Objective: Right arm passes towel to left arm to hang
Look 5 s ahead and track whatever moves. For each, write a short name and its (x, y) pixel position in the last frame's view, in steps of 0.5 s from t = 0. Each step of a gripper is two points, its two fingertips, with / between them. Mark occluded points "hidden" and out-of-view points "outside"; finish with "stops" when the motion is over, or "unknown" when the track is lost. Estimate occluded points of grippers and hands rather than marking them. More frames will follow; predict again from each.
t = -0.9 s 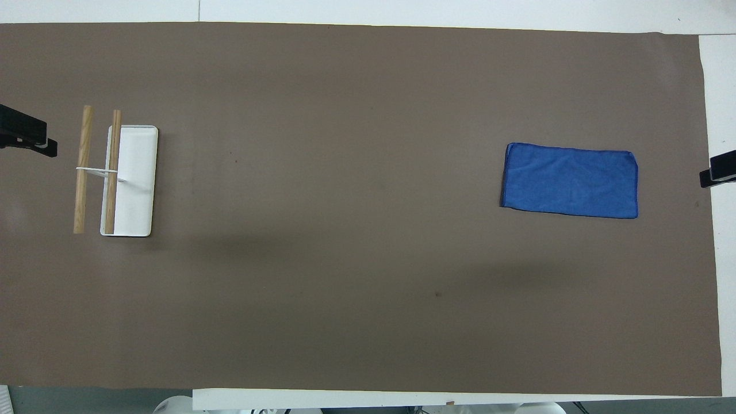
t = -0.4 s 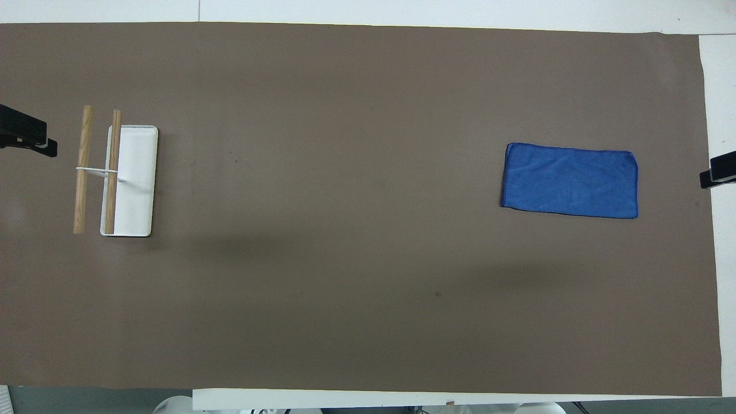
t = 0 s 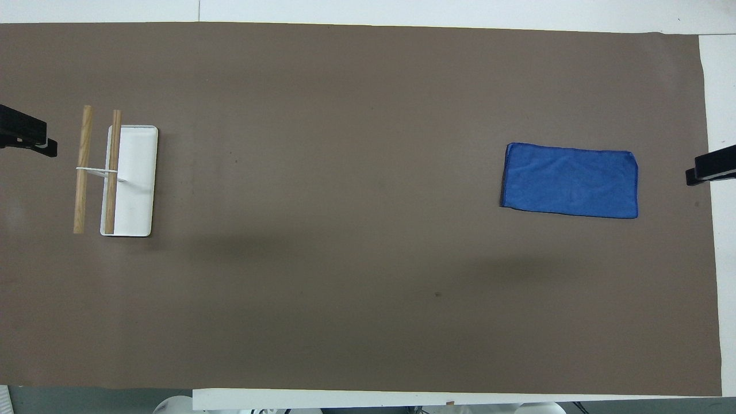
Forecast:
blue towel: (570, 181) (570, 181) (570, 181) (570, 181) (565, 181) (550, 180) (490, 178) (392, 184) (331, 190) (316, 191) (312, 191)
robot's left gripper: (51, 149)/outside (51, 149)/outside (51, 149)/outside (51, 149)/outside (51, 149)/outside (51, 149)/outside (52, 156)/outside (125, 137)/(71, 167) (253, 143)/(230, 193) (274, 167)/(259, 202) (283, 181)/(277, 195)
robot's right gripper: outside/(688, 176) (641, 172)/(593, 174) (597, 187)/(563, 188) (586, 190)/(559, 191) (578, 192)/(565, 193) (570, 190)/(567, 190) (520, 169)/(516, 169) (401, 176)/(398, 172) (336, 171)/(333, 167) (330, 174)/(327, 170) (328, 172)/(326, 167)

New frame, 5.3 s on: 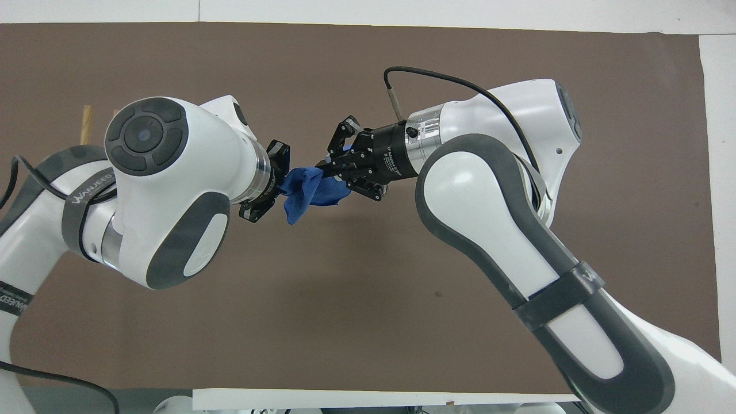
blue towel: (311, 190) (317, 186) (264, 195) (186, 176) (114, 158) (92, 152) (100, 151) (107, 155) (112, 160) stops
robot's left gripper: (281, 187)/(280, 188) (277, 180)/(277, 181) (227, 171)/(227, 172) (121, 152)/(121, 153) (36, 137)/(36, 138) outside (7, 132)/(6, 133) (7, 150)/(6, 150) (13, 147)/outside (48, 110)/(16, 149) (53, 133)/outside
robot's right gripper: (322, 173)/(320, 168) (329, 180)/(319, 162) (445, 158)/(405, 135) (593, 153)/(538, 148) outside/(673, 161) outside/(668, 171) (734, 181)/(664, 181) (735, 181)/(665, 180) outside/(669, 181) stops

